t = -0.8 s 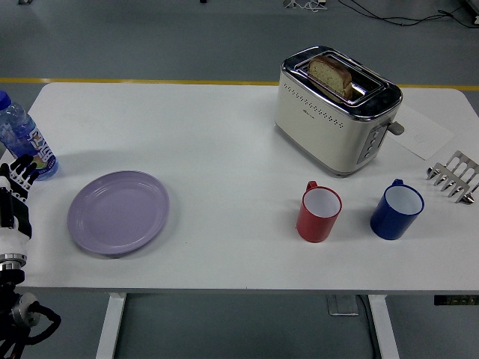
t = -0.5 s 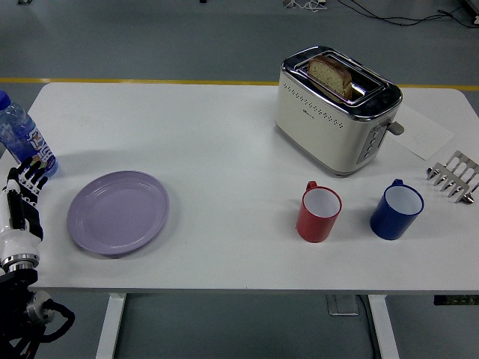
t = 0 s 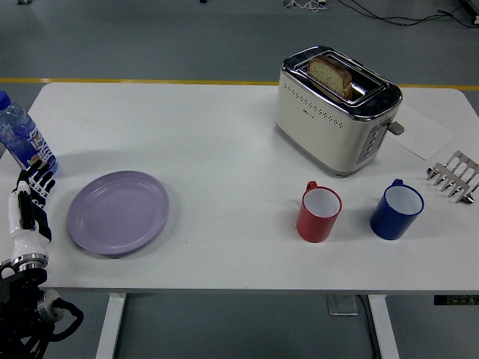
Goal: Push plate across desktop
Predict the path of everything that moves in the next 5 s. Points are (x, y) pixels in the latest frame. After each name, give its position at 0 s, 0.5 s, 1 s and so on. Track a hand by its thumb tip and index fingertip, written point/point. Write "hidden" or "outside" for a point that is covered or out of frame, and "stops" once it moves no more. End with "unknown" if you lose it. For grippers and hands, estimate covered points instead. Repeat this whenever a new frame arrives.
purple plate: (118, 212) (118, 212) (120, 212) (133, 207) (149, 204) (169, 206) (193, 206) (214, 206) stops
black and white robot hand: (24, 172)/(40, 161) (36, 177)/(52, 166) (50, 173)/(66, 163) (67, 168)/(83, 158) (85, 167)/(102, 158) (108, 167)/(125, 159) (135, 165)/(153, 158) (162, 164)/(181, 158) (172, 161)/(192, 154) (122, 144)/(144, 136) (47, 141)/(63, 132)

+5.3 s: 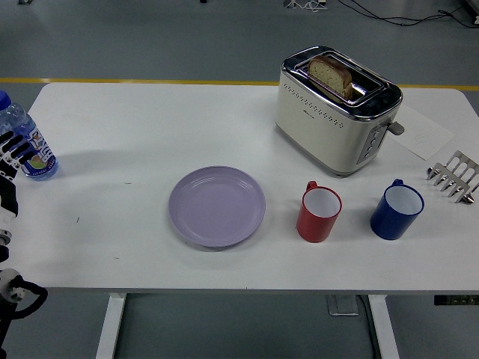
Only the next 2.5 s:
black and white robot hand: (0, 142)/(12, 133) (0, 159)/(16, 150) (0, 163)/(26, 156) (1, 160)/(28, 153) (1, 159)/(27, 153) (0, 157)/(26, 150)

